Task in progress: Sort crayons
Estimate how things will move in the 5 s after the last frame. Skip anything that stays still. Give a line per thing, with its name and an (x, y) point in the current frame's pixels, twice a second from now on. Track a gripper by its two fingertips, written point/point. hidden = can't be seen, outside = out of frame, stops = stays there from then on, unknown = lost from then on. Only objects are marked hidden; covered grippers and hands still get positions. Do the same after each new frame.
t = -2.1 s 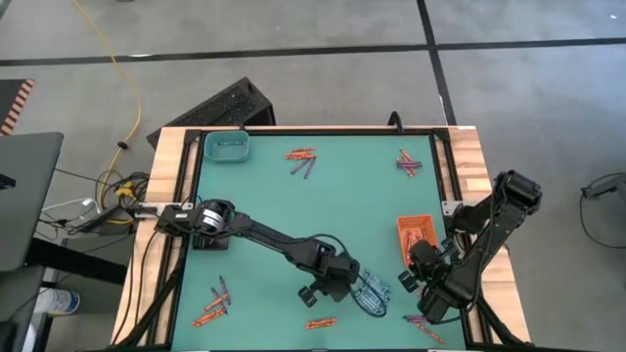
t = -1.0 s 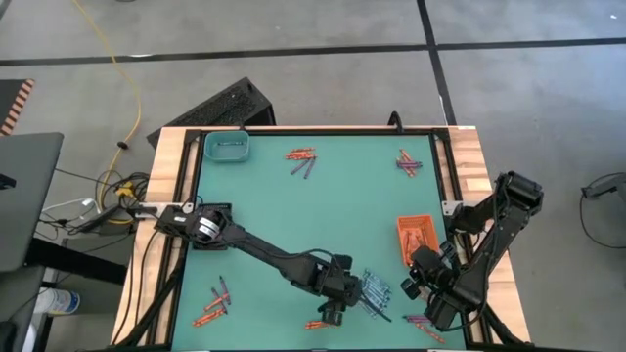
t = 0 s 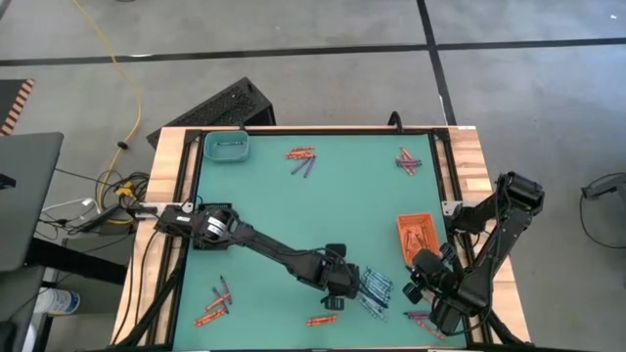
teal crayon: (369, 295) (361, 284) hidden hidden hidden hidden hidden hidden hidden hidden hidden
robot's left gripper: (340, 270)/(340, 271) (332, 247)/(332, 247) (295, 201)/(295, 201) (241, 162)/(241, 162) (221, 151)/(221, 151) (218, 150)/(219, 151) (221, 142)/(223, 147) (223, 137)/(226, 144) (232, 137)/(236, 144) (242, 152)/(245, 159) (250, 164)/(253, 172)
robot's right gripper: (408, 266)/(414, 258) (408, 267)/(414, 260) (406, 268)/(412, 260) (403, 268)/(410, 260) (400, 268)/(407, 261) (399, 271)/(405, 263) (397, 272)/(404, 265) (386, 281)/(391, 273) (383, 278)/(388, 271) (383, 277)/(388, 270) (380, 271)/(384, 264)

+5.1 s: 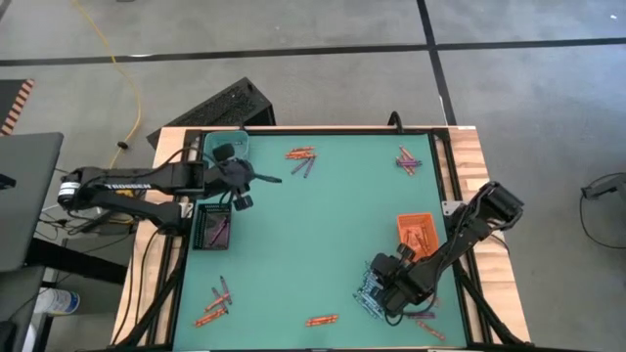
teal crayon: (378, 271) hidden hidden (349, 253) (333, 252) (325, 252) (319, 251) (314, 247) (308, 235) hidden hidden
robot's left gripper: (251, 167)/(254, 175) (257, 185)/(259, 194) (274, 208)/(274, 218) (293, 231)/(291, 242) (310, 245)/(308, 256) (318, 250)/(315, 261) (317, 250)/(316, 258) (316, 254)/(316, 254) (315, 239)/(315, 240) (293, 190)/(293, 191) (255, 151)/(255, 151)
robot's right gripper: (379, 271)/(383, 264) (379, 268)/(380, 266) (373, 262)/(373, 262) (350, 252)/(350, 252) (337, 248)/(337, 248) (328, 250)/(328, 250) (319, 247)/(319, 247) (318, 247)/(319, 246) (324, 240)/(330, 229) (341, 240)/(348, 228) (356, 245)/(363, 234)

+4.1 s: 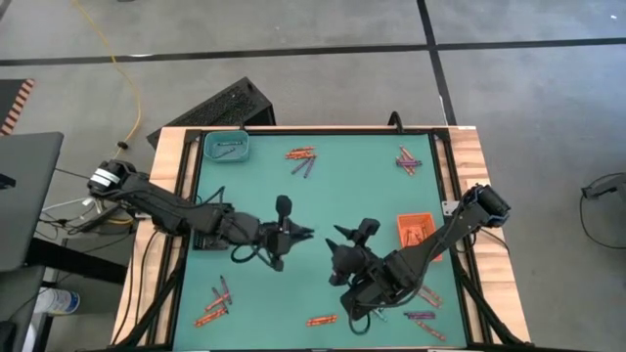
teal crayon: (307, 233) hidden hidden hidden hidden hidden hidden (227, 147) stops
robot's left gripper: (314, 232)/(313, 233) (285, 181)/(285, 181) (249, 146)/(249, 146) (231, 141)/(231, 142) (232, 146)/(233, 150) (234, 140)/(235, 146) (250, 151)/(252, 158) (275, 188)/(275, 196) (284, 208)/(283, 216) (285, 218)/(284, 226) (283, 237)/(281, 246)
robot's right gripper: (327, 238)/(334, 225) (345, 241)/(352, 229) (357, 247)/(364, 236) (360, 250)/(368, 240) (363, 253)/(370, 242) (371, 262)/(378, 251) (378, 276)/(385, 266) (384, 279)/(391, 269) (381, 280)/(387, 270) (380, 280)/(384, 273) (381, 277)/(383, 274)

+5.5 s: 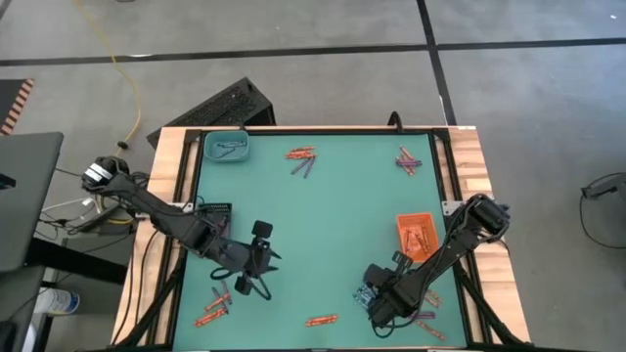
teal crayon: hidden hidden (353, 257) (326, 254) (301, 263) (291, 258) (287, 256) (283, 255) (287, 235) hidden hidden
robot's left gripper: (281, 259)/(278, 268) (282, 266)/(280, 275) (287, 259)/(285, 269) (289, 252)/(287, 261) (290, 246)/(289, 256) (287, 256)/(284, 266) (285, 253)/(284, 262) (284, 256)/(284, 257) (292, 241)/(292, 241) (284, 190)/(285, 190) (253, 153)/(253, 154)
robot's right gripper: (382, 274)/(383, 274) (379, 269)/(379, 269) (356, 257)/(356, 257) (328, 253)/(328, 253) (303, 261)/(303, 261) (293, 254)/(293, 254) (286, 252)/(286, 252) (284, 251)/(284, 251) (290, 243)/(294, 231) (320, 245)/(326, 230) (351, 250)/(357, 238)

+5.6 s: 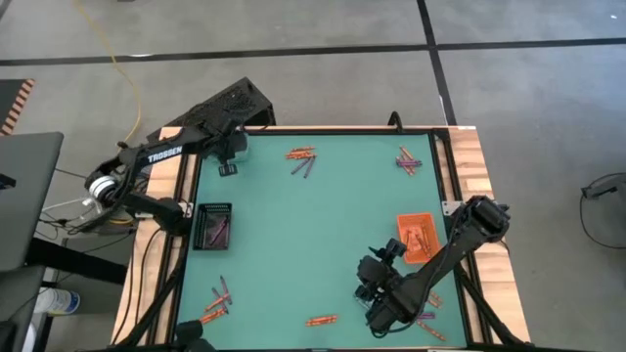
purple crayon: (300, 166) (300, 166) (300, 166) (300, 166) (300, 166) (301, 167) (302, 170) (302, 177) (301, 183) stops
purple crayon: (309, 168) (309, 168) (309, 168) (309, 168) (309, 168) (311, 170) (318, 174) (325, 179) (330, 182) stops
robot's left gripper: (230, 149)/(231, 150) (225, 145)/(226, 150) (256, 146)/(259, 153) (293, 161)/(296, 167) (296, 165)/(299, 170) (293, 169)/(294, 171) (292, 171)/(292, 171) (294, 174)/(294, 174) (271, 168)/(271, 168) (263, 189)/(263, 190) (292, 182)/(294, 191)
robot's right gripper: (362, 258)/(369, 246) (363, 258)/(371, 246) (365, 256)/(373, 245) (367, 260)/(375, 248) (371, 264)/(379, 252) (371, 263)/(379, 252) (371, 263)/(379, 252) (369, 260)/(377, 250) (368, 254)/(374, 244) (366, 240)/(372, 231) (364, 248)/(369, 239)

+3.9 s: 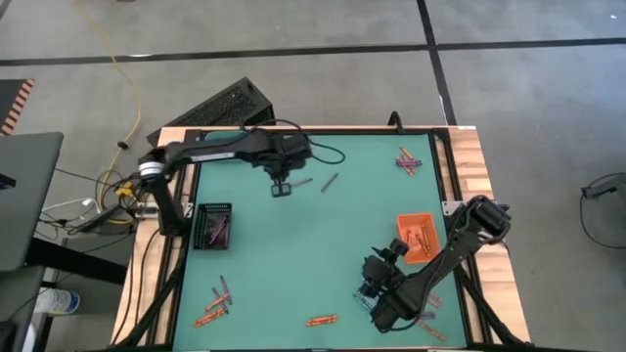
robot's left gripper: (282, 169)/(282, 169) (253, 183)/(253, 183) (291, 183)/(293, 193) (299, 180)/(301, 189) (300, 187)/(300, 187) (299, 182)/(299, 182) (271, 181)/(271, 181) (241, 193)/(241, 193) (222, 214)/(222, 214) (217, 223)/(217, 223) (216, 223)/(218, 225)
robot's right gripper: (366, 257)/(373, 247) (368, 241)/(374, 232) (363, 247)/(368, 238) (364, 250)/(370, 241) (364, 250)/(370, 241) (364, 250)/(370, 241) (365, 247)/(371, 238) (361, 240)/(367, 231) (359, 229)/(363, 220) (358, 216)/(362, 207) (348, 215)/(350, 206)

